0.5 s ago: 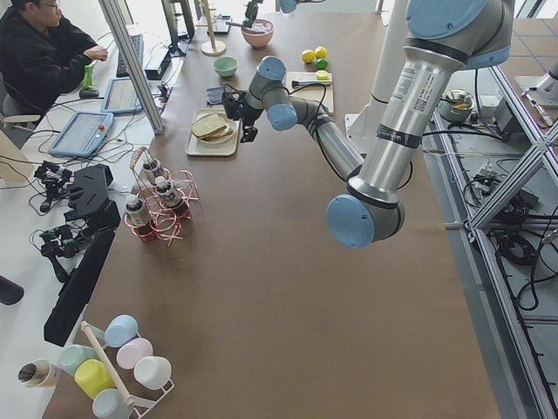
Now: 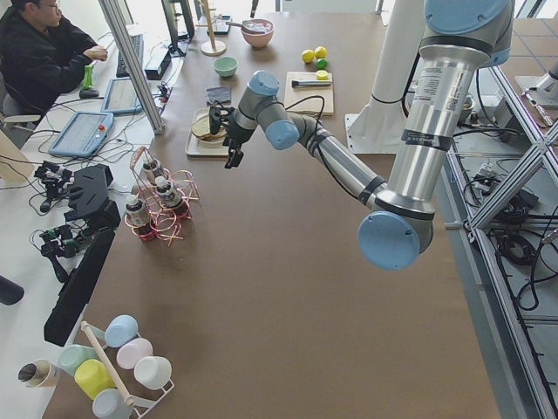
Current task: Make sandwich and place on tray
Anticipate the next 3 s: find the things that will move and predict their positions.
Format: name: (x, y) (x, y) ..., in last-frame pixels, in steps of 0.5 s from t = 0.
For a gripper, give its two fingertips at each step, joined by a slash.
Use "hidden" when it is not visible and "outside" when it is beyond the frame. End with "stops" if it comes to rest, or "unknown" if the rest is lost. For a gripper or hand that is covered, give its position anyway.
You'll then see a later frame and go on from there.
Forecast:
robot's left gripper: (227, 167)/(225, 147) (223, 211)/(226, 189) (224, 258)/(232, 232) (240, 302)/(245, 269) (253, 317)/(255, 282) (254, 326)/(257, 291) (250, 323)/(254, 288)
robot's right gripper: (251, 21)/(252, 16) (261, 8)/(259, 0) outside outside outside outside outside

